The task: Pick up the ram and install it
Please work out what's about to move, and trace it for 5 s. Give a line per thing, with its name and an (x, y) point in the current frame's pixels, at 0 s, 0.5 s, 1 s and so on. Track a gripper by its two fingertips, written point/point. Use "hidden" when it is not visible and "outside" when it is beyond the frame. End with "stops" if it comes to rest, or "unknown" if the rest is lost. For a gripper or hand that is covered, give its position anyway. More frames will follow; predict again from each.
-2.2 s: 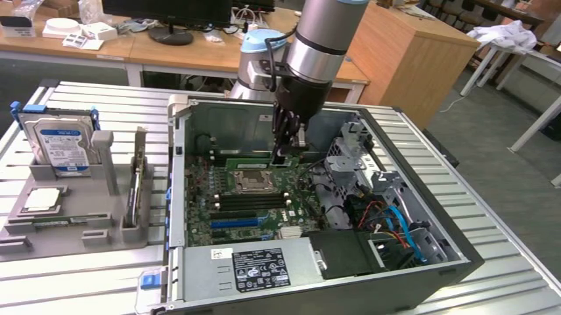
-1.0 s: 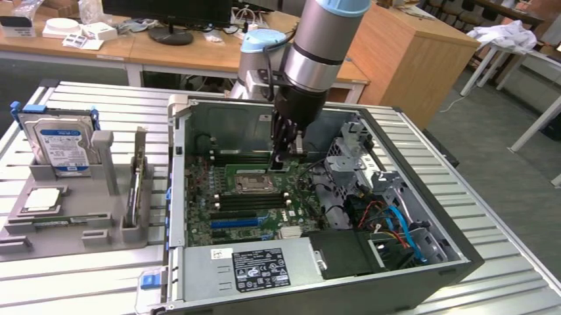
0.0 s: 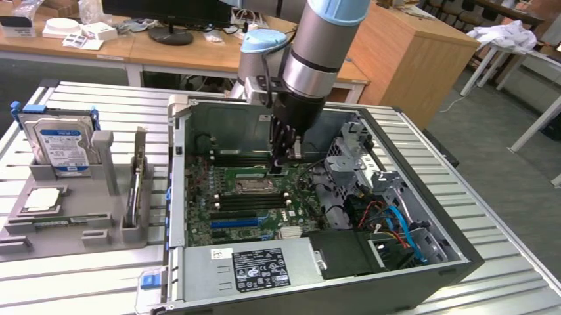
green RAM stick: (259, 174) (259, 176) (259, 177) (259, 179) (259, 179) (259, 181) (258, 182) stops
black robot gripper: (275, 174)/(275, 171) (275, 176)/(275, 173) (274, 177)/(274, 174) (274, 178)/(274, 176) (273, 179)/(273, 177) (273, 180)/(273, 178) (273, 182)/(273, 179) stops

